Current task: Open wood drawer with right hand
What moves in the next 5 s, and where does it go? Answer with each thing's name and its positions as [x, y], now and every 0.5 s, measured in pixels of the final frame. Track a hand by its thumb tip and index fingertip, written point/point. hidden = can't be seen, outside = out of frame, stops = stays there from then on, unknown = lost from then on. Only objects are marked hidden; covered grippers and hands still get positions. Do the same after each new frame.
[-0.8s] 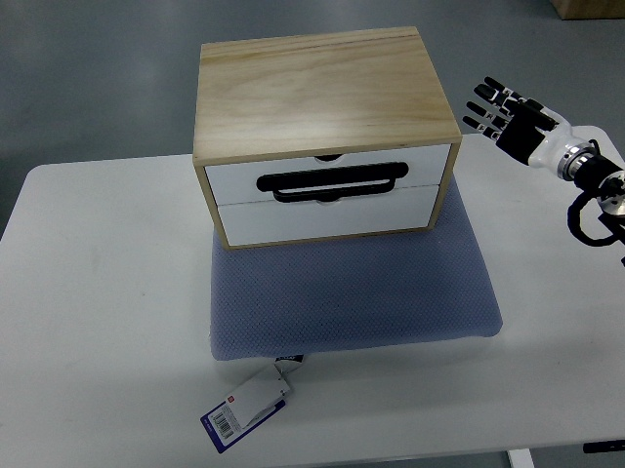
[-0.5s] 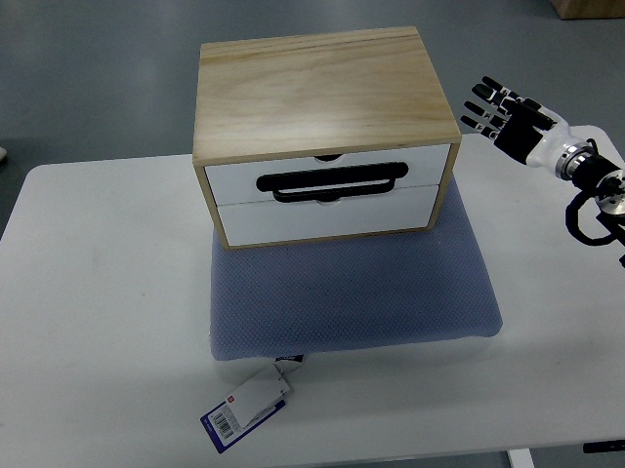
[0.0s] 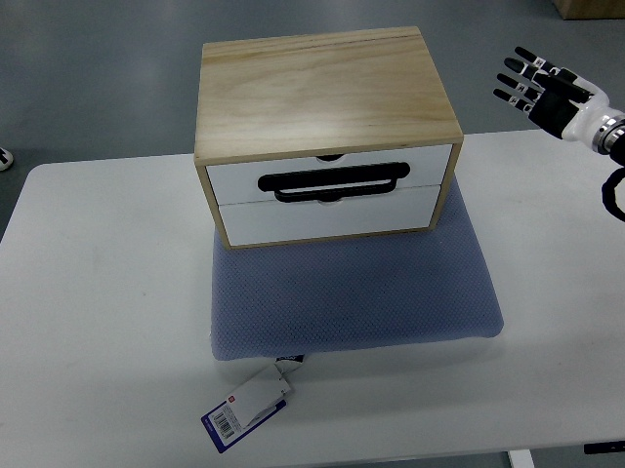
right robot hand: [535, 78]/[517, 50] [589, 43]/[579, 0] [512, 65]/[480, 5] [399, 194]/[327, 100] [377, 224]/[308, 147] [369, 238]/[305, 171] [372, 244]/[312, 181] [377, 247]/[319, 186] [379, 251]/[320, 191] [374, 259]/[312, 198] [377, 268]/[313, 205]

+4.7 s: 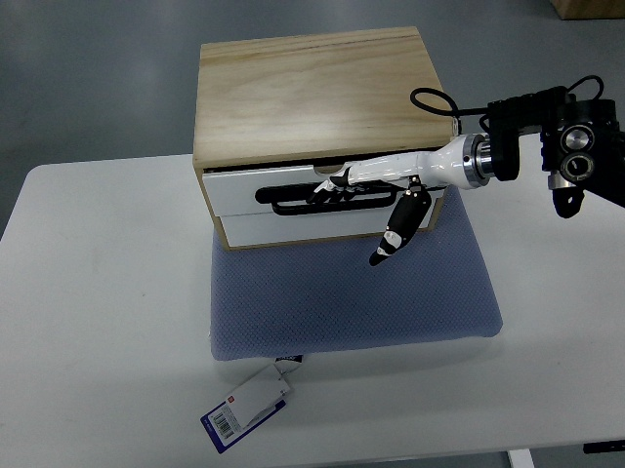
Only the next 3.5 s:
white-front wooden drawer with black handle: [328, 183] [330, 188] [332, 192] [333, 197] stops
right robot hand: [371, 263]/[308, 201] [381, 271]/[317, 208] [391, 279]/[326, 215] [400, 288]/[335, 222] [412, 291]/[348, 226] [421, 291]/[364, 229] [453, 190]/[403, 129] [479, 109]/[434, 49]

